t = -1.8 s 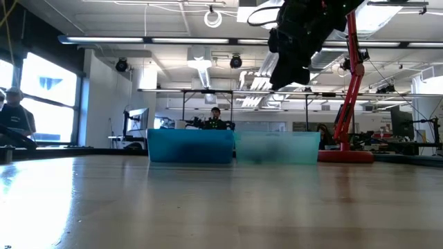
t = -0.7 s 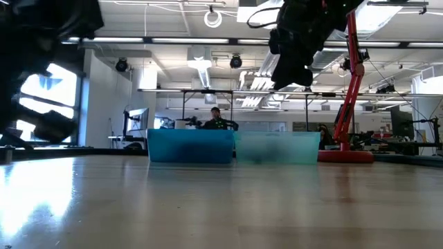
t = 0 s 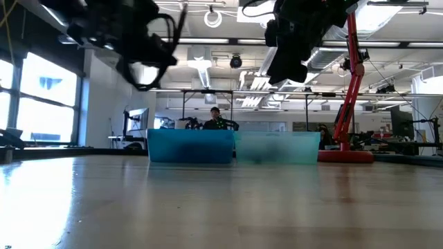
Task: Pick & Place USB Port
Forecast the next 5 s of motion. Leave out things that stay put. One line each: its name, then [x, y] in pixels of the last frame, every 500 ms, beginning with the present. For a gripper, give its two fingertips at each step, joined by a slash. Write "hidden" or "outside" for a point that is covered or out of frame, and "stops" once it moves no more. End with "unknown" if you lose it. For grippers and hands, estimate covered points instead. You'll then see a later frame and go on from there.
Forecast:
black coiled USB cable: [163, 54] [190, 69] [192, 86] [194, 103] [196, 119] [196, 134] [196, 149] stops
robot's left gripper: [171, 68]/[169, 67] [191, 75]/[191, 75] [199, 106]/[198, 107] [195, 110]/[194, 111] [197, 108]/[194, 110] [196, 102]/[191, 105] [201, 15]/[195, 16] outside outside outside outside
robot's right gripper: [269, 75]/[270, 82] [263, 71]/[263, 76] [261, 69]/[262, 75] [259, 68]/[260, 74] [259, 68]/[259, 73] [261, 63]/[261, 69] outside outside outside outside outside

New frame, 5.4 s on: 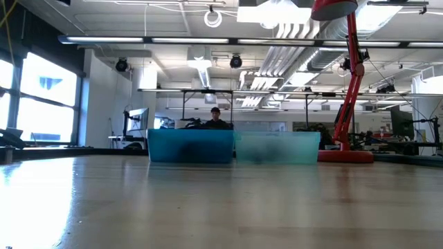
robot's left gripper: outside [91, 3]/[91, 3] [109, 27]/[109, 27] [110, 37]/[110, 37] [98, 36]/[98, 36] [91, 43]/[91, 43] [92, 44]/[92, 44] [92, 44]/[92, 44] [94, 46]/[94, 46] [99, 51]/[99, 51] [94, 57]/[94, 57]
robot's right gripper: outside outside outside [349, 24]/[349, 24] [343, 56]/[343, 56] [347, 75]/[347, 75] [348, 37]/[348, 37] [348, 37]/[348, 37] [347, 50]/[347, 50] [344, 55]/[344, 55] [343, 58]/[343, 58]

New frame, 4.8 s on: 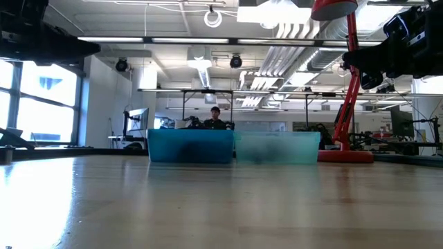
robot's left gripper: [97, 53]/[97, 53] [78, 48]/[78, 48] [75, 34]/[75, 34] [64, 29]/[64, 29] [64, 29]/[64, 29] [86, 40]/[85, 40] [109, 57]/[109, 57] stops
robot's right gripper: [343, 58]/[343, 58] [344, 58]/[344, 58] [344, 58]/[344, 58] [341, 63]/[341, 63] [340, 65]/[340, 65] [345, 59]/[345, 59] [356, 51]/[356, 51] [350, 55]/[350, 55] stops

